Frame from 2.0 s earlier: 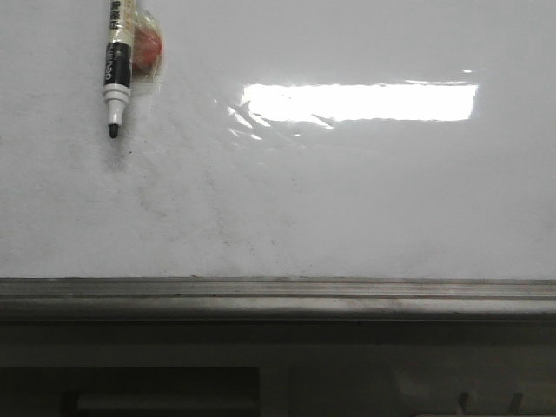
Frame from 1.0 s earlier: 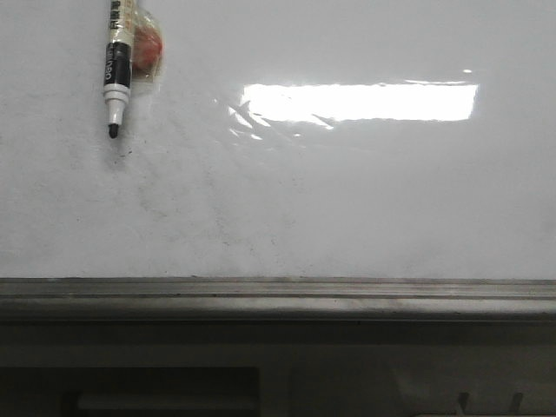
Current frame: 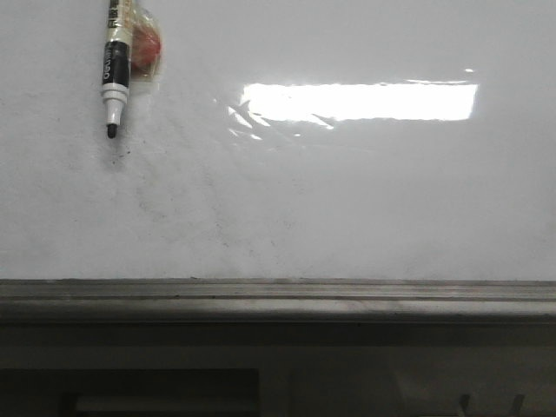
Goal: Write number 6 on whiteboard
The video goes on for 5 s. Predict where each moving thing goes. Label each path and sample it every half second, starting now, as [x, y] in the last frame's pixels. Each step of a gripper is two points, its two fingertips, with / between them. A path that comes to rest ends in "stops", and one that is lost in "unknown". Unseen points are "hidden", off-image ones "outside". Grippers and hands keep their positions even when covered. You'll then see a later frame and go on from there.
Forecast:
black whiteboard marker with taped red magnet: [122, 49] [122, 49] [122, 49] [122, 49] [124, 49] [149, 51] [218, 85] [250, 106] [249, 107] [269, 55] [366, 9]
left gripper: outside outside outside [141, 50]/[85, 82] [139, 68]/[114, 77] [155, 87]/[137, 92] [210, 141]/[189, 136] [237, 173]/[216, 161] [235, 169]/[214, 159] [205, 78]/[159, 75] outside
right gripper: outside outside outside outside outside outside [395, 0]/[407, 5] [349, 10]/[367, 30] [298, 36]/[323, 61] outside outside

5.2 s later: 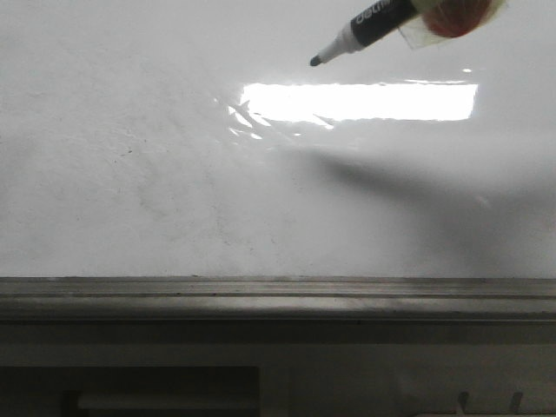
black whiteboard marker with taped red magnet: [421, 2] [408, 0] [388, 54] [372, 82] [349, 69] [334, 36] [311, 33] [311, 36] [216, 24] [100, 12] [32, 13]
left gripper: outside outside outside outside outside [29, 21]/[9, 19] [266, 68]/[259, 76] [299, 84]/[276, 68] [208, 70]/[189, 58] [102, 51]/[85, 46] [42, 50]/[27, 49]
right gripper: outside outside [420, 49]/[446, 63] [409, 39]/[433, 55] [389, 23]/[413, 42] [391, 0]/[414, 3] [369, 0]/[391, 0] [370, 0]/[393, 0] outside outside outside

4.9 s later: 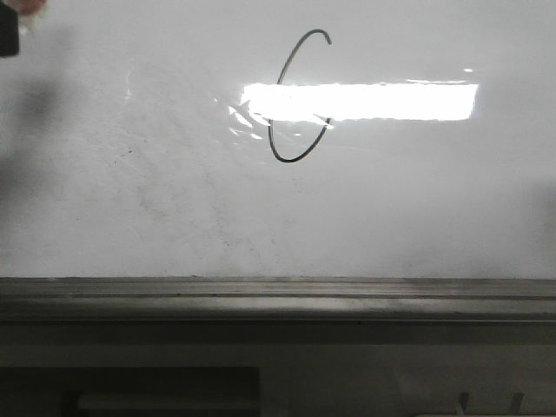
black whiteboard marker with taped red magnet: [7, 2] [132, 58] [131, 57] stops
left gripper: [17, 36]/[2, 36] [142, 103]/[126, 97] outside outside outside outside outside outside outside outside outside

